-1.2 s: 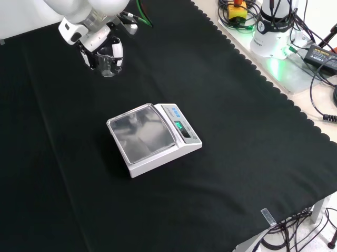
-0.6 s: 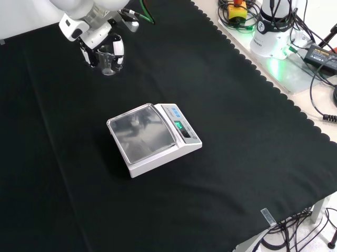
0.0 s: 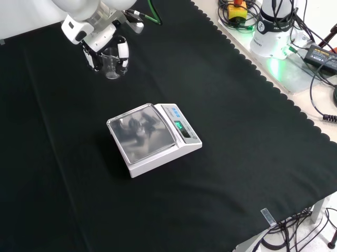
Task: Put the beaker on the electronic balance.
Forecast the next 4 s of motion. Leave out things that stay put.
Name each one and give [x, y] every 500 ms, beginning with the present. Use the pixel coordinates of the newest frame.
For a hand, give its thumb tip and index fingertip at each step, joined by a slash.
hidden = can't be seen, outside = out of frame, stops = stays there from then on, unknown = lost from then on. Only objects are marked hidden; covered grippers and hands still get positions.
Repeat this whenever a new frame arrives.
clear glass beaker: [111, 63] [112, 80] [115, 100] [137, 114] [150, 117] [154, 119] stops
white five-fingered robot hand: [121, 71]/[101, 69] [122, 86]/[102, 85] [126, 105]/[106, 105] [146, 117]/[127, 119] [160, 125]/[141, 128] [163, 128]/[145, 130] [165, 124]/[137, 131] [170, 120]/[129, 129] [174, 109]/[123, 118]

